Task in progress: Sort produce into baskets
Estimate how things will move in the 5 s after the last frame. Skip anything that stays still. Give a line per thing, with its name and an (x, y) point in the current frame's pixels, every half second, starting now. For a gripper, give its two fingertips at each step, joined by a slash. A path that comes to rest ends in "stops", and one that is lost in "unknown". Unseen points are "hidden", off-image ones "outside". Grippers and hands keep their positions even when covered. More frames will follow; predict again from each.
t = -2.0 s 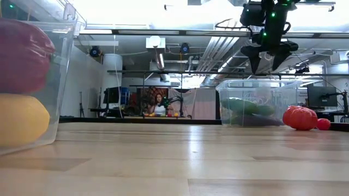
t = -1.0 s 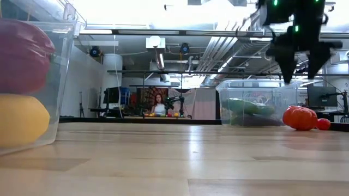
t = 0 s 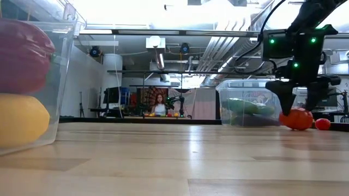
large ribbed red tomato: (296, 119) (284, 116) (293, 116) (278, 119) (276, 119) (276, 119) (276, 119) (277, 119) (280, 119) (276, 101) (253, 38)
robot's right gripper: (284, 115)/(306, 111) (278, 115)/(295, 115) (290, 106)/(304, 115) (305, 93)/(307, 112) (328, 66)/(320, 91) (300, 60)/(287, 82) (276, 68)/(251, 74) (294, 95)/(263, 92) (280, 116)/(258, 114) (286, 117)/(266, 114) (255, 51)/(264, 44)

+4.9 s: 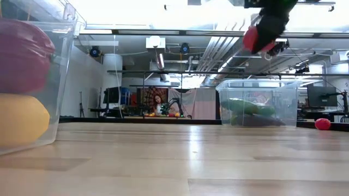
large ribbed red tomato: (258, 40) (231, 33) (182, 21) hidden hidden hidden hidden hidden hidden hidden hidden
robot's right gripper: (253, 52)/(256, 44) (214, 31)/(224, 46) outside/(133, 13) outside outside outside outside/(104, 4) (258, 66)/(239, 87) outside outside outside

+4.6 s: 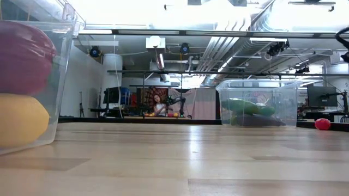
robot's left gripper: outside outside outside outside outside outside outside outside outside outside (149, 35)/(155, 13)
robot's right gripper: outside outside outside outside (234, 28)/(248, 31) outside/(154, 3) outside outside outside outside/(116, 12) (232, 80)/(227, 89)

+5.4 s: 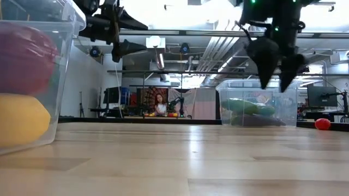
small red strawberry: (323, 124) (323, 124) (323, 124) (323, 124) (323, 124) (323, 124) (323, 124) (323, 124) (323, 124) (316, 124) (298, 123)
robot's left gripper: (148, 48)/(150, 30) (147, 52)/(149, 35) (147, 52)/(149, 35) (146, 53)/(149, 37) (146, 54)/(150, 38) (145, 55)/(150, 38) (147, 53)/(151, 35) (147, 53)/(151, 35) (147, 54)/(151, 35) (145, 58)/(150, 40) (145, 59)/(150, 41)
robot's right gripper: (262, 90)/(280, 92) (297, 104)/(312, 90) (324, 114)/(339, 98) (315, 113)/(326, 102) (330, 108)/(330, 108) (334, 104)/(334, 104) (326, 115)/(326, 115) (335, 114)/(335, 114) (324, 118)/(324, 118) (322, 120)/(322, 120) (296, 126)/(296, 126)

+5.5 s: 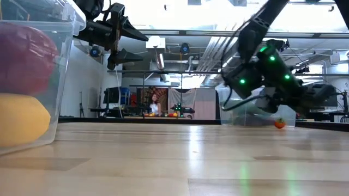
small red strawberry: (280, 123) (267, 123) (267, 123) (267, 123) (267, 123) (267, 123) (267, 123) (267, 123) (267, 123) (262, 106) (227, 28)
robot's right gripper: (306, 116)/(306, 116) (294, 119)/(294, 119) (283, 126)/(283, 126) (286, 108)/(286, 108) (286, 111)/(287, 111) (262, 101)/(285, 107) (253, 116)/(278, 119) (255, 126)/(279, 126) (262, 128)/(271, 128) (255, 116)/(260, 118) (209, 17)/(211, 23)

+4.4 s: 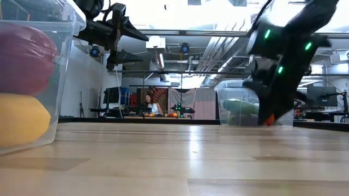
small red strawberry: (268, 119) (227, 28) hidden hidden hidden (8, 16) stops
robot's left gripper: (144, 60)/(150, 42) (145, 59)/(150, 41) (146, 55)/(149, 35) (146, 55)/(148, 35) (146, 55)/(148, 35) (146, 56)/(149, 38) (146, 55)/(149, 37) (146, 55)/(149, 37) (146, 56)/(149, 37) (146, 57)/(150, 37) (149, 20)/outside
robot's right gripper: (259, 124)/(264, 124) (215, 24)/(217, 29) outside outside outside outside/(206, 17) outside outside outside outside (297, 60)/(294, 55)

